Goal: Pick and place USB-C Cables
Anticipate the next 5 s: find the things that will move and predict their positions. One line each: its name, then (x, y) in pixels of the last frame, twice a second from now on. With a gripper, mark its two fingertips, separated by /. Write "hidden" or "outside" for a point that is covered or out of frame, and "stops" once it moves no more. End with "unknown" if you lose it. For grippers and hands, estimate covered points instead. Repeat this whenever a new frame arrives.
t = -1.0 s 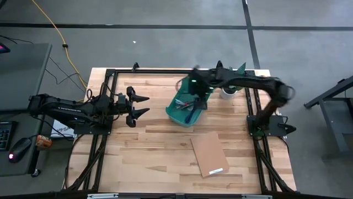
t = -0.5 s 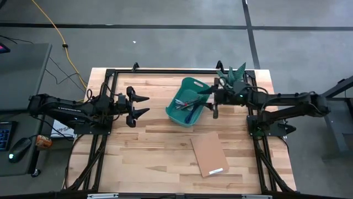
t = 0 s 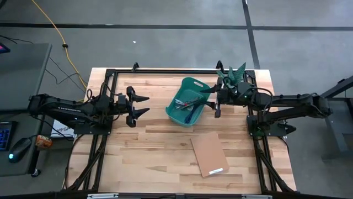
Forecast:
robot's left gripper: (149, 99)/(150, 108) (149, 100)/(150, 109) (137, 98)/(137, 98) (134, 104)/(134, 104) (139, 109)/(139, 109) stops
robot's right gripper: (199, 100)/(200, 92) (199, 100)/(200, 92) (199, 101)/(200, 93) (199, 102)/(200, 94) (199, 103)/(200, 96) (209, 104)/(209, 103) (220, 105)/(220, 105) (221, 108)/(221, 108) (221, 114)/(221, 114) stops

